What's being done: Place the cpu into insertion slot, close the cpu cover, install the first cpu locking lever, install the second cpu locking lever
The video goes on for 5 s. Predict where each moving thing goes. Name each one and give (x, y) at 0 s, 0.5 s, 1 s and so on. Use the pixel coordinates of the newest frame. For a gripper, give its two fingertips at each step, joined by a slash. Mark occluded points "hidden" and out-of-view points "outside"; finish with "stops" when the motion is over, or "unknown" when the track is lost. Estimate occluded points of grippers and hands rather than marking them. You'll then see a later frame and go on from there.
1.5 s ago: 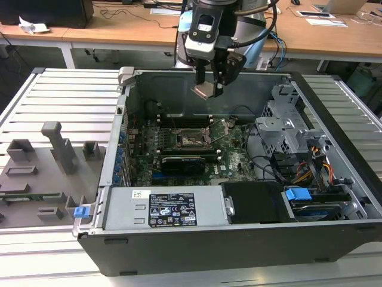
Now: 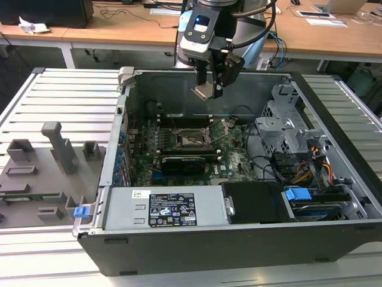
square silver CPU chip: (206, 91) (206, 92) (207, 93) (207, 95) (207, 97) (206, 98) (206, 99) (206, 100) stops
gripper: (215, 98)/(202, 88) (215, 99)/(202, 88) (214, 101)/(202, 89) (214, 103)/(204, 91) (213, 105)/(205, 93) (213, 106)/(205, 94) (213, 108)/(204, 96) (213, 109)/(204, 97) stops

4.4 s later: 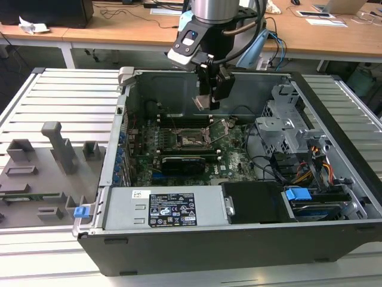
square silver CPU chip: (205, 102) (205, 103) (205, 104) (205, 106) (205, 108) (204, 111) (203, 114) (203, 117) (202, 119) stops
gripper: (212, 110)/(204, 98) (212, 111)/(204, 99) (212, 112)/(204, 100) (212, 113)/(204, 100) (212, 115)/(204, 103) (210, 119)/(204, 107) (209, 123)/(205, 110) (208, 126)/(204, 113) (208, 127)/(204, 115) stops

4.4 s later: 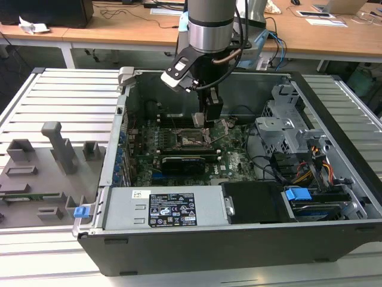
square silver CPU chip: (202, 120) (201, 121) (200, 123) (199, 124) (198, 126) (196, 128) (193, 130) (192, 131) (192, 133) stops
gripper: (208, 128)/(204, 115) (207, 129)/(203, 117) (207, 130)/(203, 117) (205, 132)/(201, 119) (202, 135)/(199, 122) (200, 136)/(198, 123) (196, 137)/(194, 125) (195, 139)/(194, 126) (195, 140)/(193, 128) (195, 142)/(193, 130) (194, 143)/(193, 131)

